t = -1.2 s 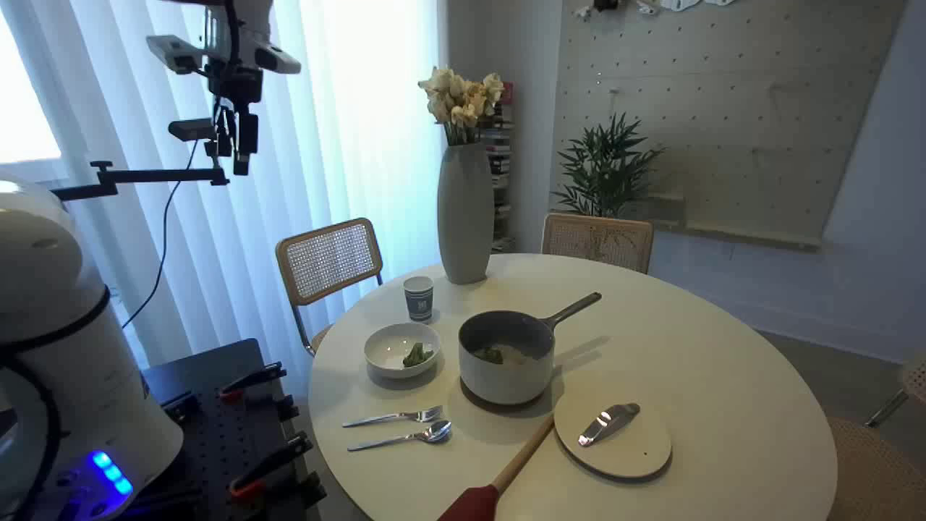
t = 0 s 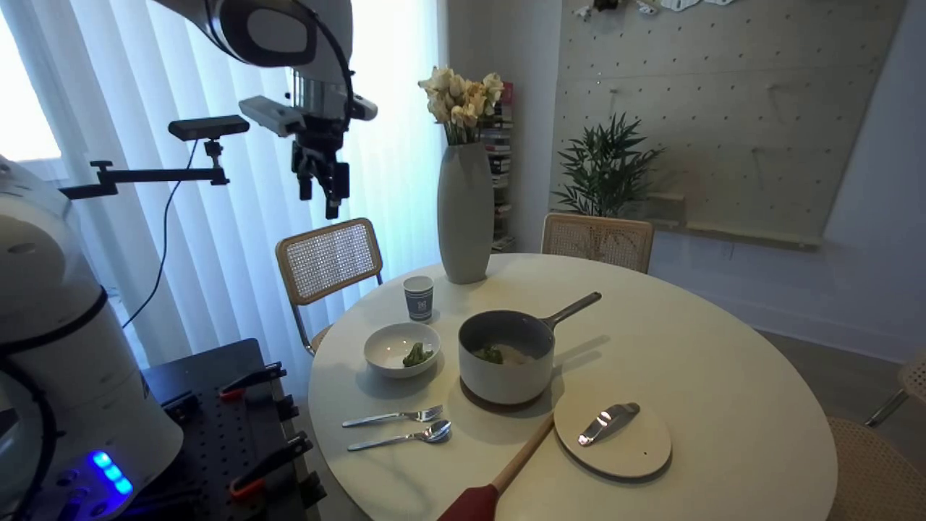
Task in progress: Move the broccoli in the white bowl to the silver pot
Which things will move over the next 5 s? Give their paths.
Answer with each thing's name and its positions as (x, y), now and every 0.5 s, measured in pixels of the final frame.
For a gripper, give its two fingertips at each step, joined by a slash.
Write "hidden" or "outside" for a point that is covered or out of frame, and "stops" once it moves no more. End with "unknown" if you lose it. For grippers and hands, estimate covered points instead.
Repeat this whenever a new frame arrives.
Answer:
gripper: (332, 218)/(307, 200) (368, 251)/(339, 235) (378, 274)/(349, 259) (383, 293)/(354, 278) (395, 308)/(365, 293) (416, 321)/(385, 310) (426, 332)/(396, 323) (429, 340)/(400, 331) (429, 352)/(401, 342) (431, 357)/(410, 351) (426, 355)/(421, 353)

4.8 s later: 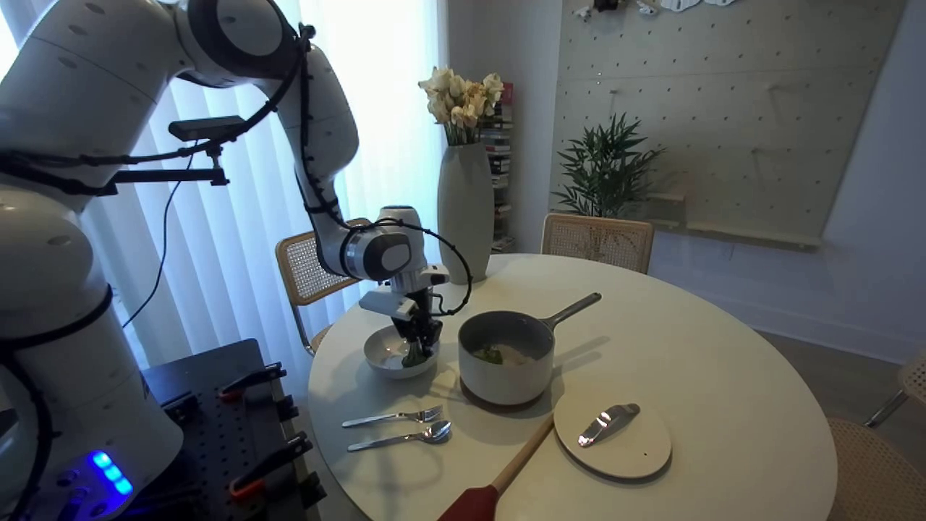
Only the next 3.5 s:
green broccoli floret: (415, 355) (415, 342) (414, 330) (434, 301) (476, 298) (503, 312) (511, 356) (511, 356)
gripper: (428, 356)/(417, 353) (425, 352)/(423, 352) (425, 331)/(424, 330) (443, 305)/(441, 304) (488, 300)/(487, 299) (519, 303)/(517, 302) (526, 306)/(510, 298) (501, 283)/(477, 271)

